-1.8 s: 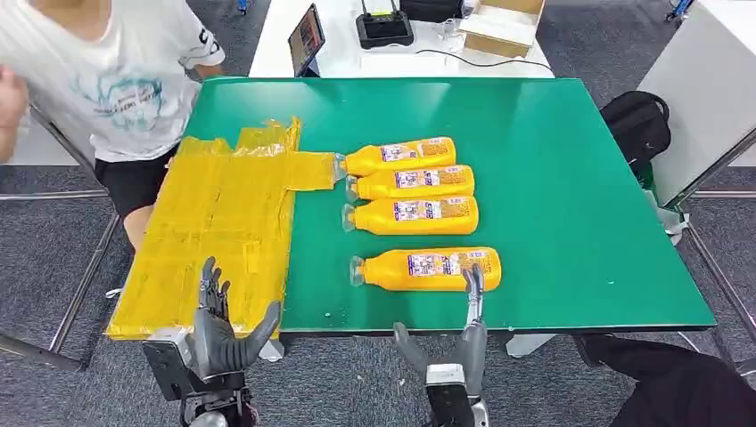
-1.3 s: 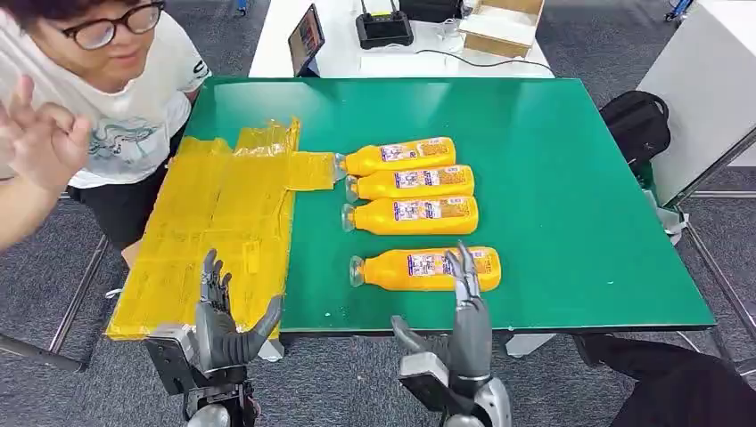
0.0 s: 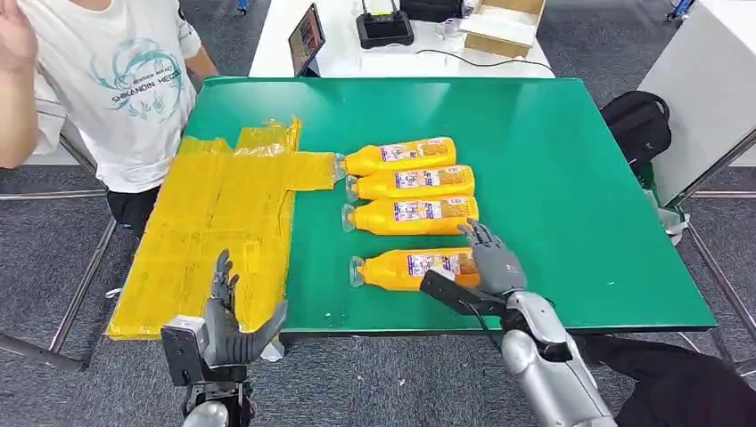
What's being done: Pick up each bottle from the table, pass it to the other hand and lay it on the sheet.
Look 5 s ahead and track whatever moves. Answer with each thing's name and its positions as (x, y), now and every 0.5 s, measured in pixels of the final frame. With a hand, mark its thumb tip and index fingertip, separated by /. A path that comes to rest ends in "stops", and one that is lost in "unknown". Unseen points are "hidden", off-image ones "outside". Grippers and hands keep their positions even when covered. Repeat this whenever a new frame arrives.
orange detergent bottle: (429, 270) (428, 266) (426, 264) (417, 261) (413, 267) (399, 192) (378, 218) (323, 261) (280, 273) (272, 282) (272, 284)
left robot hand: (285, 302)/(226, 250) (290, 301)/(233, 250) (294, 299)/(239, 250) (299, 297)/(246, 248) (302, 296)/(249, 248) (298, 300)/(243, 252) (312, 293)/(270, 237) (318, 290)/(274, 235) (315, 288)/(285, 223) (309, 292)/(292, 245) (314, 293)/(294, 254)
right robot hand: (432, 281)/(461, 226) (441, 283)/(457, 226) (449, 287)/(451, 228) (446, 288)/(437, 241) (439, 291)/(435, 245) (424, 245)/(454, 191) (408, 271)/(432, 212) (359, 311)/(374, 253) (319, 323)/(330, 265) (311, 330)/(320, 271) (305, 342)/(312, 269)
human hand on the left: (28, 24)/(14, 5) (72, 59)/(56, 50) (124, 79)/(107, 70) (123, 51)/(102, 33) (109, 4)/(147, 0) (109, 0)/(128, 0) (135, 44)/(164, 45) (149, 71)/(163, 76) (127, 131)/(141, 140) (149, 184)/(148, 203) outside

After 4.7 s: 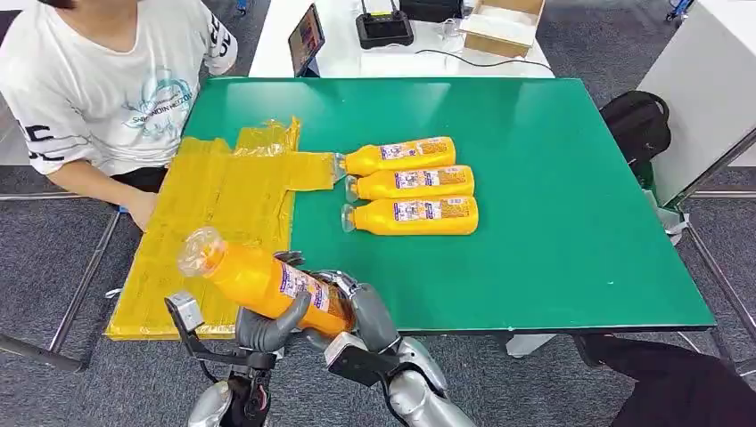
orange detergent bottle: (269, 285) (274, 281) (258, 264) (228, 252) (197, 239) (204, 242) (209, 242) stops
orange detergent bottle: (413, 216) (413, 216) (413, 216) (413, 216) (413, 216) (413, 216) (413, 216) (413, 216) (417, 239) (421, 262) (423, 271)
left robot hand: (307, 294)/(295, 254) (318, 292)/(294, 253) (298, 279)/(276, 239) (258, 269)/(239, 225) (217, 259)/(203, 212) (224, 262)/(215, 215) (237, 247)/(227, 198) (240, 217)/(247, 191) (229, 229)/(198, 203) (219, 241)/(149, 216) (211, 253)/(125, 227)
right robot hand: (308, 333)/(317, 274) (302, 347)/(311, 266) (324, 338)/(341, 245) (367, 320)/(381, 221) (411, 302)/(421, 197) (408, 295)/(410, 197) (396, 297)/(394, 203) (391, 301)/(385, 209) (395, 295)/(424, 214) (399, 289)/(463, 220) (391, 300)/(450, 232)
human hand on the left: (158, 205)/(151, 229) outside outside outside outside outside outside outside outside (391, 268)/(402, 270) (304, 253)/(319, 260)
second person's hand: outside outside outside outside (650, 403)/(615, 390) (669, 396)/(625, 389) (705, 405)/(667, 397) (730, 418)/(702, 408) outside outside outside

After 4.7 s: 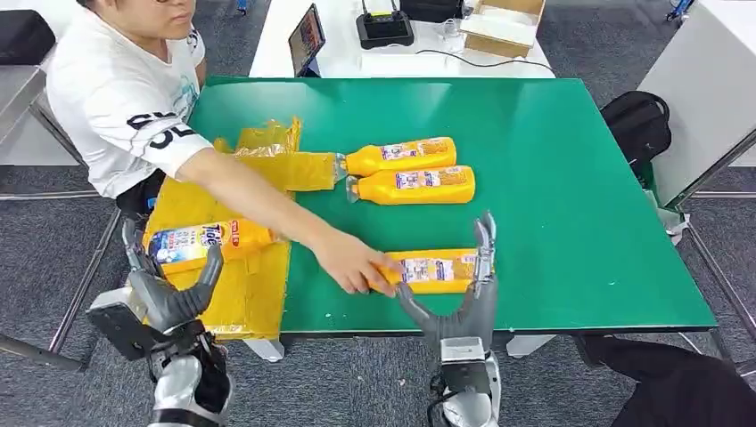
orange detergent bottle: (213, 243) (212, 242) (214, 218) (217, 177) (221, 137) stops
orange detergent bottle: (423, 271) (423, 271) (423, 271) (422, 270) (422, 269) (422, 265) (425, 262) (427, 263) (428, 267) (427, 265) (428, 249)
left robot hand: (215, 245)/(130, 221) (209, 258)/(122, 232) (210, 265)/(124, 238) (215, 270)/(132, 242) (221, 274)/(139, 247) (229, 274)/(150, 246) (233, 276)/(158, 246) (235, 277)/(160, 248) (236, 278)/(162, 249) (239, 280)/(169, 250) (253, 281)/(187, 248)
right robot hand: (400, 287)/(478, 222) (385, 309)/(430, 239) (386, 318)/(415, 247) (397, 317)/(421, 248) (408, 316)/(426, 249) (412, 308)/(426, 243) (415, 299)/(429, 238) (416, 294)/(431, 233) (418, 294)/(433, 230) (426, 286)/(438, 229) (447, 277)/(453, 219)
human hand on the left: (391, 268)/(402, 270) (247, 243)/(263, 252) (182, 226)/(195, 240) (170, 215)/(173, 232) (158, 203)/(151, 224) outside outside outside outside outside outside
human hand on the right: outside outside outside outside (234, 63)/(240, 54) (258, 48)/(262, 38) (269, 42)/(271, 32) (269, 42)/(272, 31) (270, 38)/(273, 27) (290, 35)/(298, 24) (294, 37)/(303, 25)

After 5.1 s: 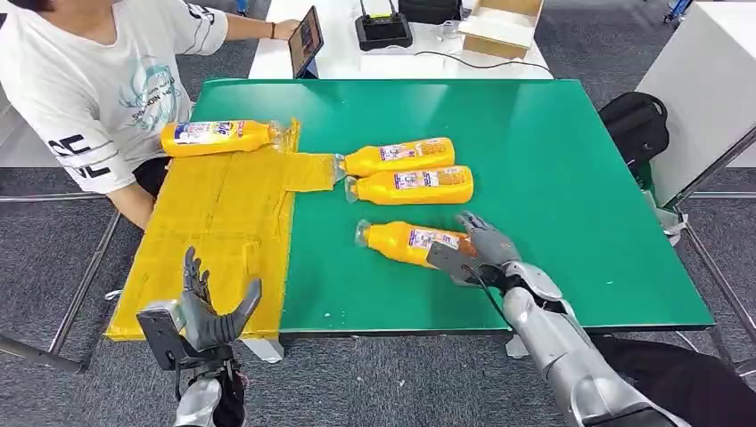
orange detergent bottle: (429, 245) (428, 236) (384, 206) (418, 166) (363, 211) (307, 255) (281, 277) (279, 277) (279, 277) (257, 254) (198, 206)
orange detergent bottle: (413, 185) (413, 185) (413, 185) (413, 185) (413, 185) (413, 185) (413, 185) (419, 192) (426, 262) (420, 274) (419, 275)
left robot hand: (256, 281)/(191, 248) (262, 281)/(200, 248) (268, 283)/(206, 249) (276, 278)/(215, 241) (300, 286)/(245, 238) (324, 294)/(274, 236) (324, 293)/(287, 229) (319, 293)/(291, 234) (318, 292)/(295, 249) (297, 269)/(263, 230) (232, 218)/(175, 186)
right robot hand: (451, 275)/(456, 217) (450, 270)/(450, 224) (405, 262)/(417, 206) (432, 229)/(468, 172) (386, 268)/(411, 211) (340, 308)/(354, 249) (313, 330)/(323, 269) (311, 333)/(321, 271) (305, 341)/(319, 270) (319, 335)/(334, 247) (373, 300)/(367, 210)
human hand on the right: (294, 38)/(302, 26) (294, 38)/(302, 26) (293, 34)/(301, 22) (294, 34)/(302, 22) (294, 30)/(303, 17) (294, 26)/(304, 12) (272, 71)/(301, 53) (348, 216)/(391, 221) (351, 280)/(384, 285) (295, 220)/(313, 230) (154, 50)/(145, 54)

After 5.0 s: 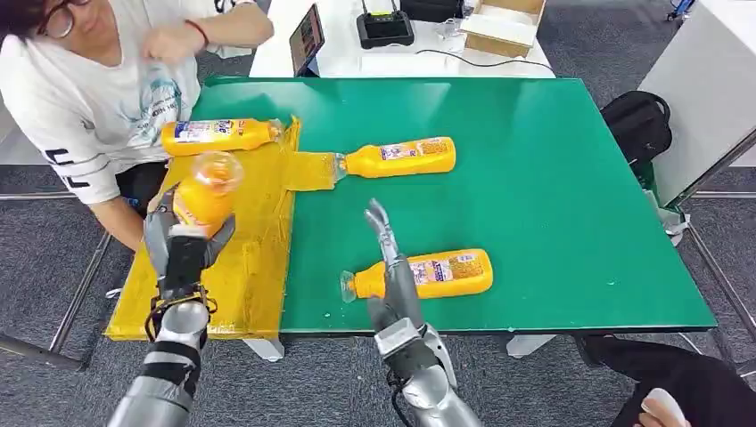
orange detergent bottle: (198, 206) (195, 232) (211, 244) (212, 242) (219, 245) (221, 245) (221, 245) (221, 245) (220, 221) (218, 191) (217, 166)
left robot hand: (232, 218)/(175, 186) (217, 254)/(201, 203) (229, 265)/(222, 217) (229, 263)/(224, 216) (250, 259)/(229, 204) (247, 239)/(229, 197) (196, 212)/(148, 185) (207, 234)/(133, 199) (225, 243)/(151, 204) (240, 246)/(171, 205) (253, 249)/(189, 206)
right robot hand: (373, 300)/(367, 210) (405, 291)/(402, 198) (408, 287)/(402, 196) (406, 285)/(400, 198) (400, 293)/(393, 202) (401, 295)/(395, 209) (356, 282)/(384, 206) (395, 287)/(409, 223) (416, 288)/(421, 227) (426, 287)/(426, 226) (436, 285)/(431, 227)
human hand on the left: outside outside outside outside outside outside outside (99, 245)/(90, 257) (110, 213)/(110, 228) (123, 173)/(135, 193) (134, 142)/(155, 164)
human hand on the right: (154, 50)/(145, 54) (172, 5)/(163, 0) (201, 9)/(190, 0) (205, 11)/(193, 0) (205, 12)/(193, 0) (202, 13)/(190, 1) (199, 18)/(188, 5) (199, 17)/(189, 4) (202, 16)/(191, 3) stops
second person's hand: (685, 421)/(645, 402) (667, 403)/(631, 383) (661, 410)/(620, 390) (684, 407)/(638, 388) (711, 410)/(656, 386) (739, 420)/(706, 410) outside outside outside outside outside

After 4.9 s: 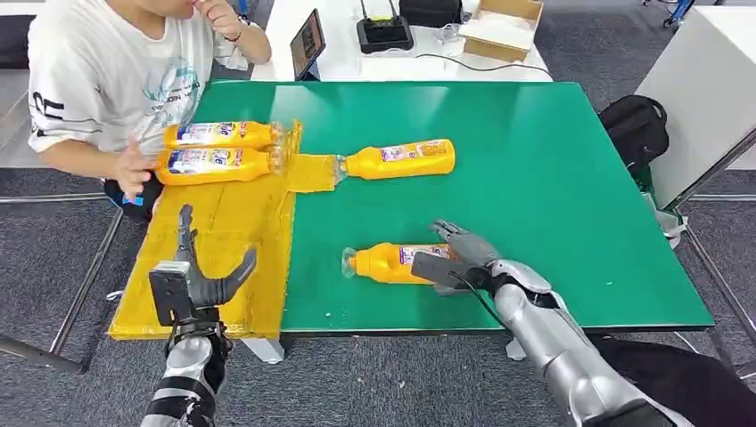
orange detergent bottle: (419, 264) (421, 250) (418, 248) (439, 185) (442, 195) (321, 245) (304, 261) (294, 269) (292, 271) (273, 245) (205, 217)
left robot hand: (252, 249)/(188, 206) (257, 249)/(196, 206) (260, 251)/(198, 210) (279, 257)/(220, 210) (323, 276)/(288, 206) (346, 294)/(305, 224) (338, 293)/(306, 218) (329, 289)/(314, 229) (325, 287)/(315, 240) (307, 263)/(259, 232) (238, 225)/(188, 190)
right robot hand: (435, 287)/(431, 225) (439, 281)/(432, 234) (435, 282)/(433, 232) (436, 236)/(476, 184) (438, 247)/(482, 192) (345, 302)/(358, 235) (325, 315)/(337, 249) (313, 321)/(324, 255) (307, 323)/(318, 252) (298, 324)/(310, 243) (332, 295)/(323, 221)
human hand on the left: (134, 142)/(155, 164) outside outside outside outside outside (163, 192)/(156, 211) (163, 193)/(156, 211) (160, 202)/(153, 218) (158, 208)/(151, 224) (119, 145)/(126, 165)
human hand on the right: (207, 14)/(195, 1) (207, 14)/(195, 1) (204, 12)/(194, 0) (204, 11)/(194, 0) (203, 11)/(194, 0) (202, 14)/(193, 4) (257, 12)/(258, 3) (287, 19)/(295, 9) (292, 24)/(302, 13) stops

